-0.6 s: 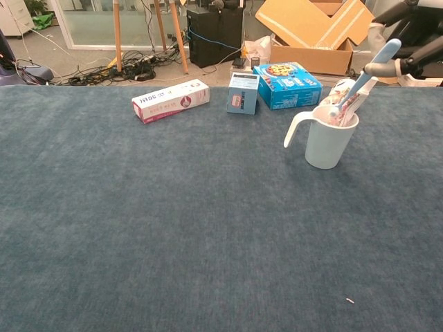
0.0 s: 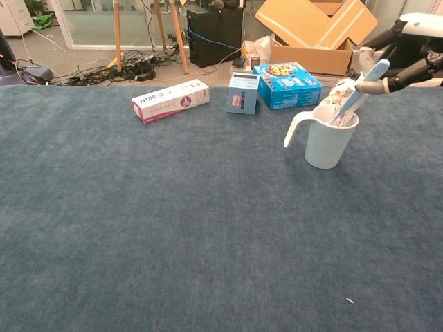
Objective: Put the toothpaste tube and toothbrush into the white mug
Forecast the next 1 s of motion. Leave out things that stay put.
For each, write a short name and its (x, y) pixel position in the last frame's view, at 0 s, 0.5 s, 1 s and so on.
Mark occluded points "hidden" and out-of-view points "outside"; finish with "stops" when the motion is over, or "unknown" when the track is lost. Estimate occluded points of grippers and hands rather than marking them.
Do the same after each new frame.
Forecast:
blue toothbrush: (355, 97) (352, 113) (352, 117)
robot's right hand: (392, 82) (393, 85) (416, 62)

